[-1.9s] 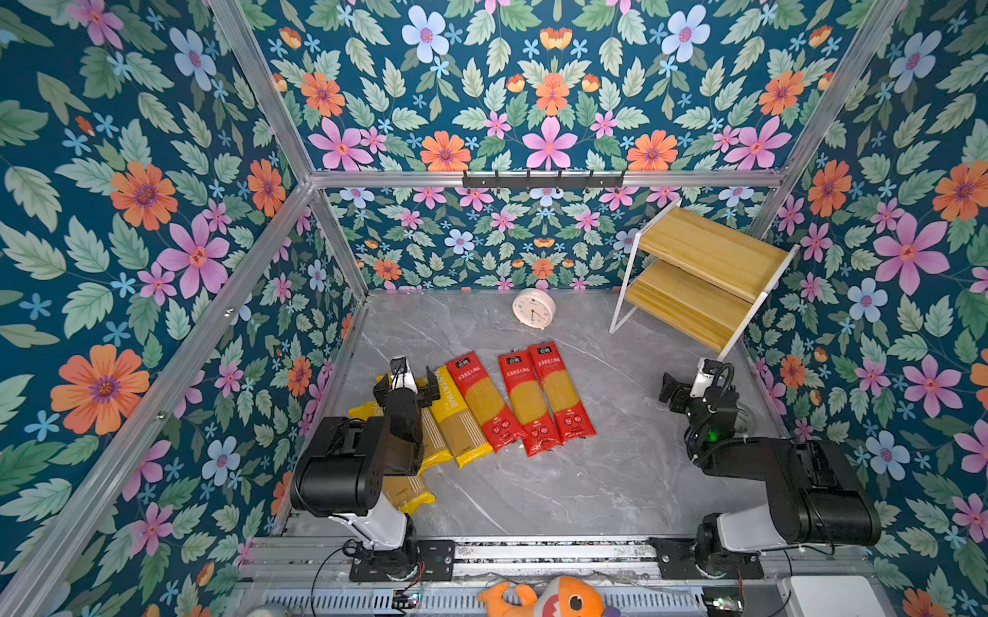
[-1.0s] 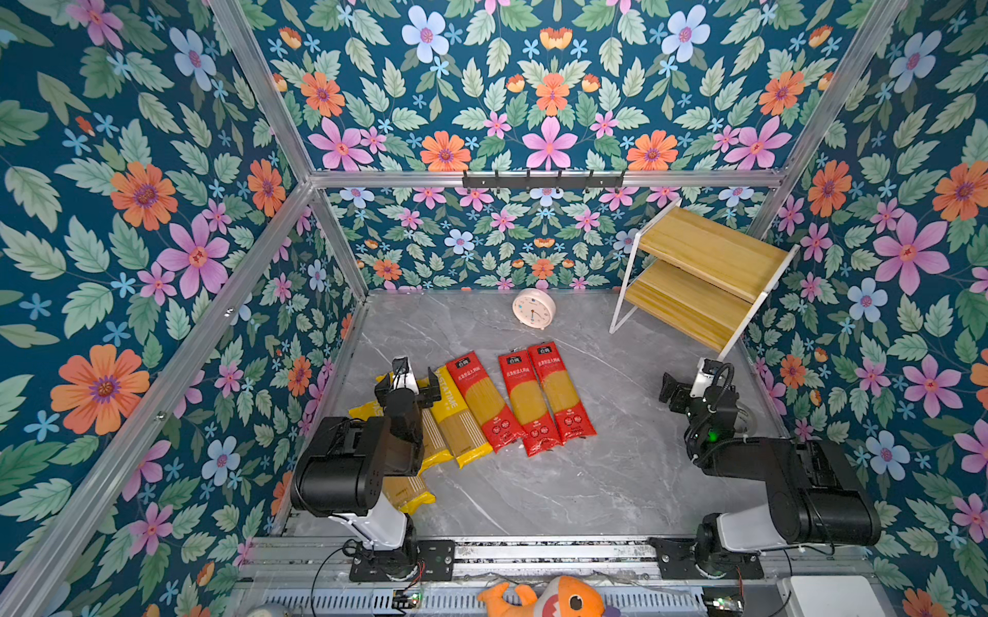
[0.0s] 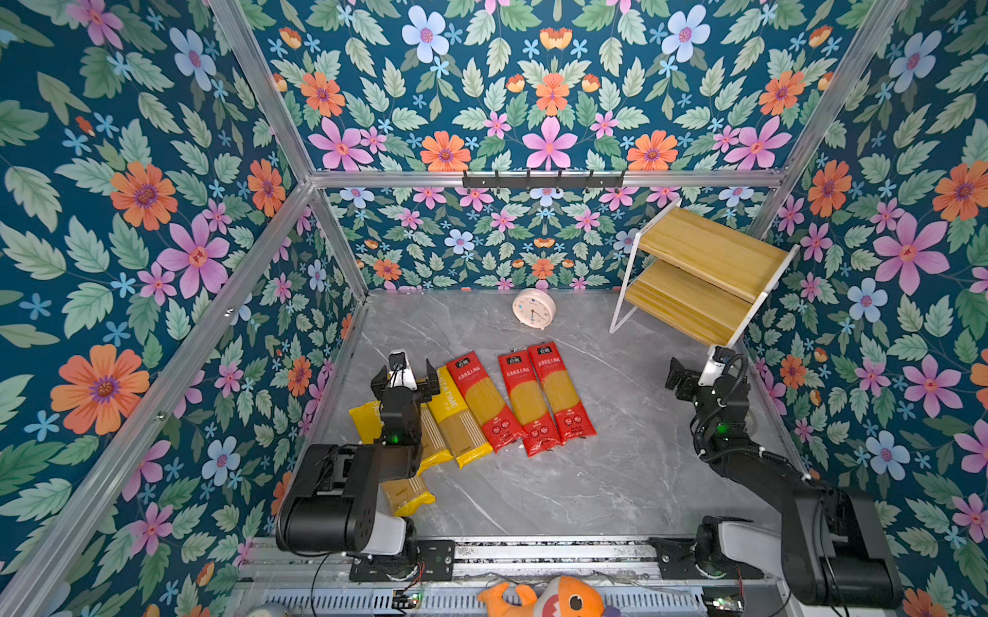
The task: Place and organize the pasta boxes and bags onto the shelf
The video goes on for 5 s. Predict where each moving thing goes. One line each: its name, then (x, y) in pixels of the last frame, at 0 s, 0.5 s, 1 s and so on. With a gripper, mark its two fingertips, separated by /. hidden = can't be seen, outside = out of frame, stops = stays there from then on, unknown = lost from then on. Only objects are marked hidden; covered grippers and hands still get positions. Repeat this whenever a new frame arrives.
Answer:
red spaghetti bag: (562, 392) (562, 392) (562, 392) (557, 397) (559, 404) (561, 405) (564, 405) (563, 389) (552, 358) (540, 345) (541, 335)
robot's left gripper: (387, 368)/(426, 362) (394, 359)/(430, 344) (492, 392)/(514, 386) (533, 385)/(551, 381) (540, 392)/(555, 389) (545, 398)/(555, 395) (542, 393)/(548, 391) (523, 373)/(539, 371) (524, 364)/(540, 364) (531, 364)/(542, 364) (539, 352)/(541, 352)
robot's right gripper: (673, 361)/(710, 368) (672, 376)/(692, 392) (584, 402)/(597, 408) (565, 410)/(576, 415) (577, 408)/(589, 416) (566, 397)/(578, 404) (567, 398)/(569, 399) (565, 380)/(566, 381) (555, 352)/(557, 352) (545, 343)/(546, 343) (546, 336)/(547, 336)

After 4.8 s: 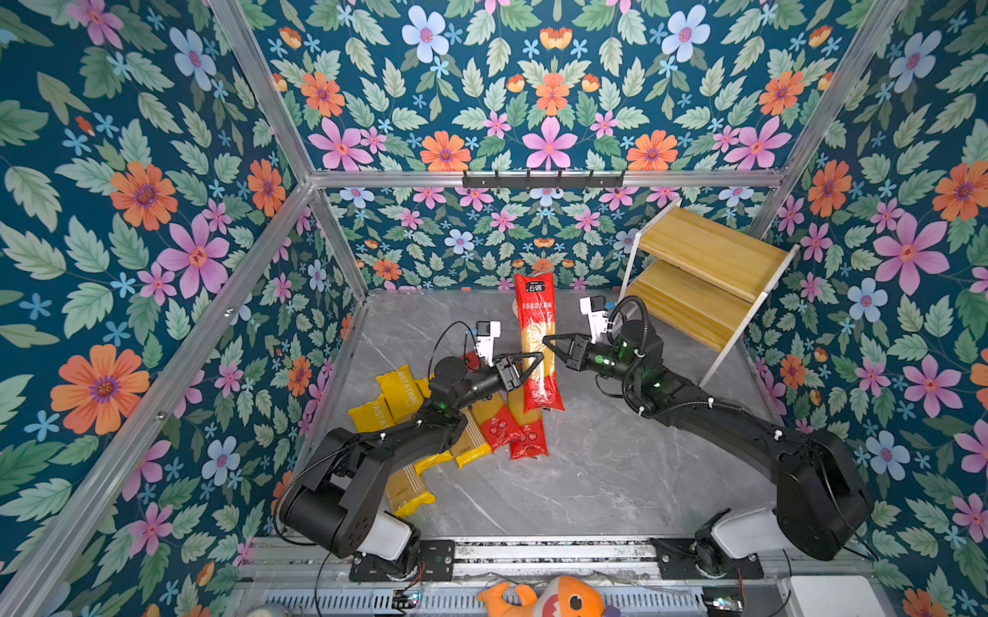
red spaghetti bag: (539, 341) (545, 322) (567, 314) (575, 309) (578, 306) (580, 307) (621, 278) (673, 242) (686, 237) stops
robot's left gripper: (537, 355)/(542, 355) (546, 335)/(548, 335) (565, 318)/(567, 316) (575, 322)/(577, 320) (575, 312)/(576, 309) (577, 318)/(578, 316) (549, 313)/(552, 306) (543, 366)/(556, 361) (557, 370)/(572, 366) stops
robot's right gripper: (544, 339)/(545, 339) (558, 344)/(567, 346) (562, 369)/(572, 372) (570, 364)/(572, 365) (569, 352)/(571, 353) (572, 343)/(575, 345) (597, 324)/(598, 326) (664, 265)/(665, 269) (667, 247)/(668, 252) (670, 250)/(673, 271) (667, 261)/(670, 279)

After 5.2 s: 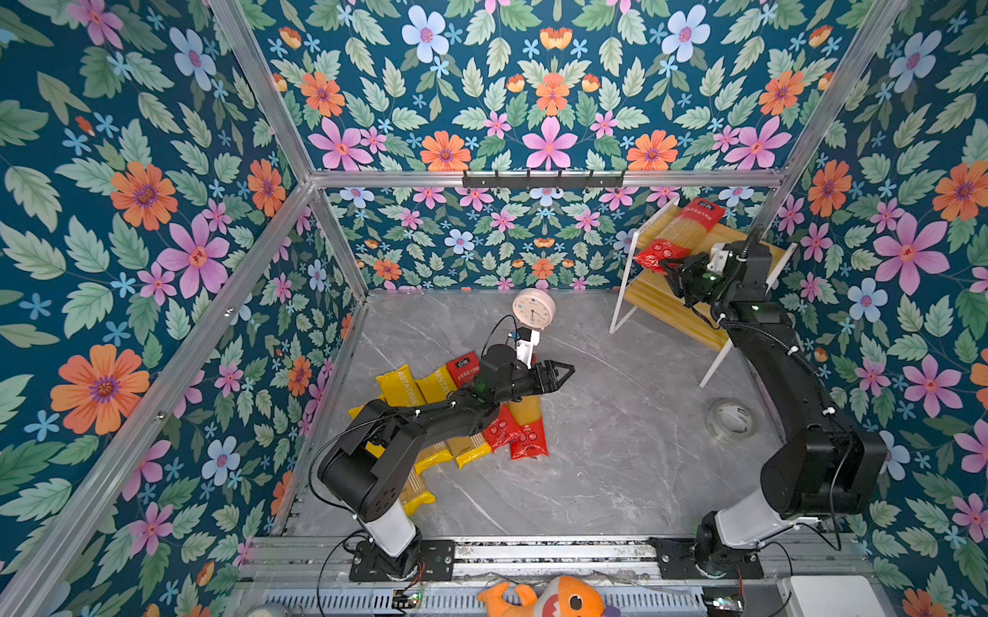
red spaghetti bag: (523, 406) (523, 406) (523, 406) (523, 406) (523, 406) (521, 403) (534, 396) (544, 354) (540, 343) stops
robot's left gripper: (558, 373)/(574, 370) (557, 371)/(572, 369) (524, 362)/(541, 358) (498, 389)/(517, 382) (503, 400)/(519, 392) (503, 380)/(517, 373) (502, 355)/(515, 351) (508, 345)/(520, 345) (526, 328)/(531, 334) (534, 325)/(535, 327) (540, 311)/(541, 312)
robot's right gripper: (663, 261)/(664, 267) (661, 251)/(662, 251) (649, 271)/(653, 287) (553, 384)/(566, 392) (532, 401)/(545, 409) (525, 396)/(525, 396) (536, 394)/(537, 394) (549, 354)/(550, 354) (547, 347)/(548, 347) (549, 346)/(551, 345) (556, 381)/(564, 376)

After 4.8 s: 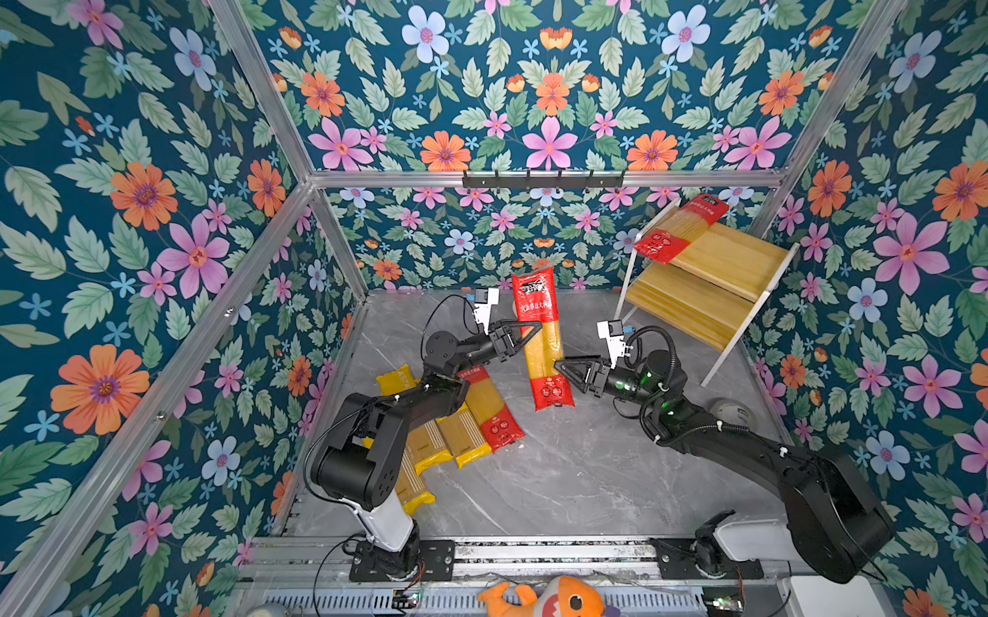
red spaghetti bag: (542, 338) (546, 334) (551, 329) (630, 289) (743, 247) (733, 242) (717, 245) stops
robot's left gripper: (538, 321)/(539, 322) (546, 313)/(547, 314) (547, 313)/(548, 314) (541, 326)/(544, 329) (569, 363)/(577, 366) (572, 371)/(582, 374) (572, 373)/(582, 376) (571, 373)/(581, 376) (565, 375)/(577, 380) (500, 364)/(516, 362) (455, 395)/(473, 385)
robot's right gripper: (555, 365)/(561, 361) (550, 384)/(557, 378) (550, 379)/(552, 377) (581, 330)/(583, 330) (708, 279)/(710, 283) (709, 262)/(710, 267) (710, 253)/(715, 271) (711, 257)/(717, 268) (699, 250)/(708, 263) (665, 303)/(680, 318) (543, 385)/(562, 386)

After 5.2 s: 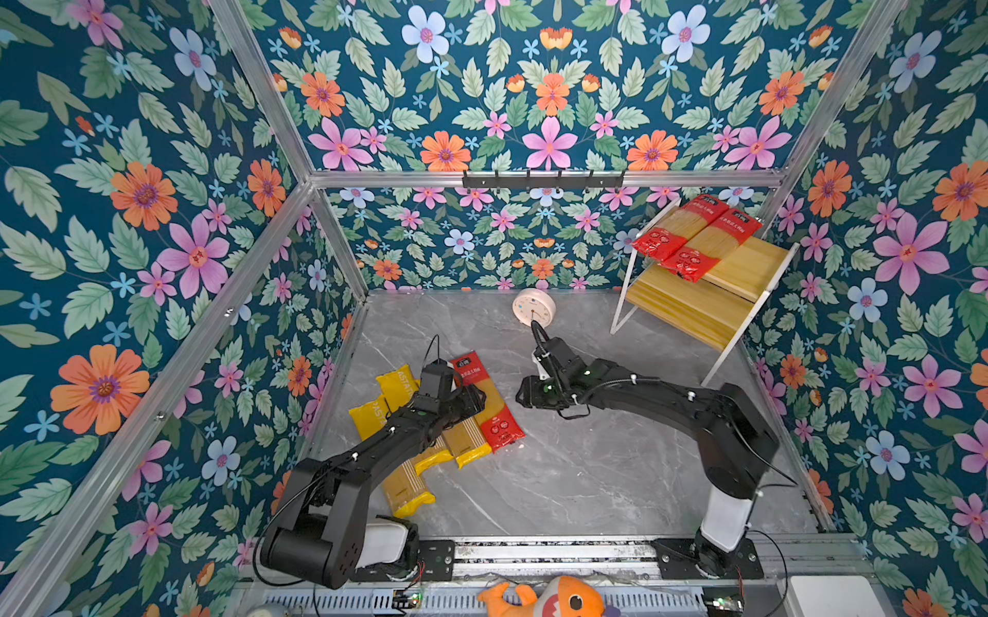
red spaghetti bag: (485, 401) (485, 401) (524, 403) (556, 412) (557, 412) (556, 412) (562, 381) (556, 357) (550, 346) (545, 339) (536, 329)
robot's left gripper: (466, 406)/(485, 396) (472, 411)/(489, 401) (498, 396)/(517, 390) (525, 403)/(543, 398) (538, 410)/(552, 407) (536, 393)/(551, 391) (521, 365)/(536, 374) (538, 359)/(550, 373) (555, 353)/(559, 367) (555, 351)/(557, 355) (540, 333)/(542, 336)
robot's right gripper: (517, 398)/(535, 400) (502, 417)/(508, 418) (552, 423)/(554, 424) (578, 412)/(590, 421) (567, 396)/(578, 405) (566, 395)/(566, 395) (565, 365)/(566, 365) (562, 342)/(562, 342) (556, 340)/(556, 340) (559, 337)/(563, 329) (552, 381)/(564, 371)

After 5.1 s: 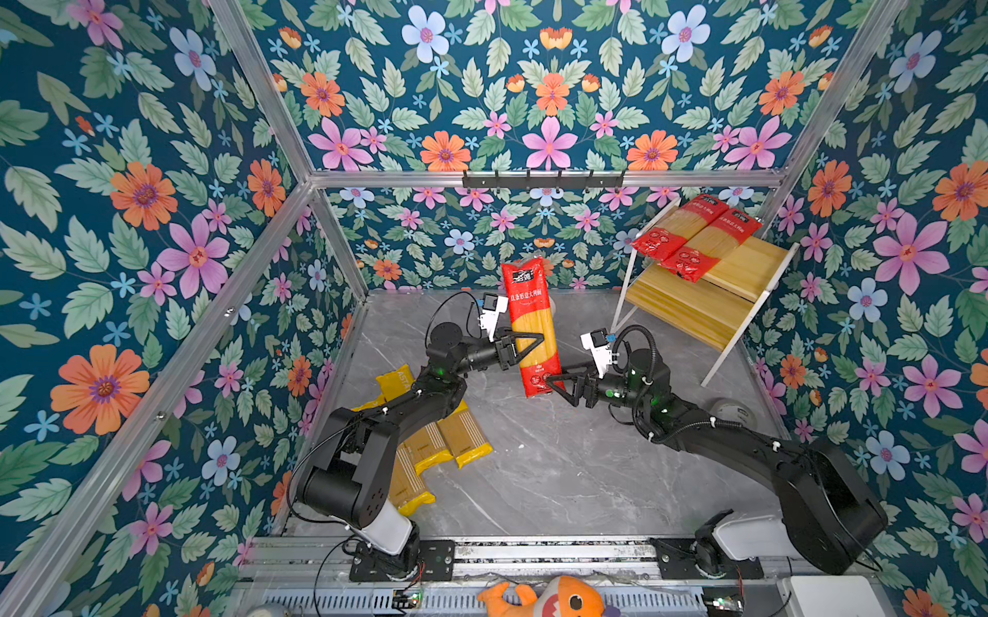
red spaghetti bag: (534, 327) (537, 328) (542, 319) (599, 282) (672, 265) (721, 263) (759, 242) (757, 240) (755, 255) stops
robot's left gripper: (540, 333)/(542, 336) (544, 337)/(545, 340) (529, 329)/(533, 336) (538, 354)/(551, 363) (555, 370)/(573, 378) (555, 376)/(573, 383) stops
robot's right gripper: (547, 380)/(559, 370) (541, 375)/(542, 373) (544, 364)/(545, 363) (581, 319)/(583, 318) (655, 308)/(659, 310) (702, 300)/(704, 303) (742, 262)/(744, 266) (736, 259)/(739, 265) (756, 262)/(773, 279) (741, 255)/(760, 268) (726, 246)/(746, 258)

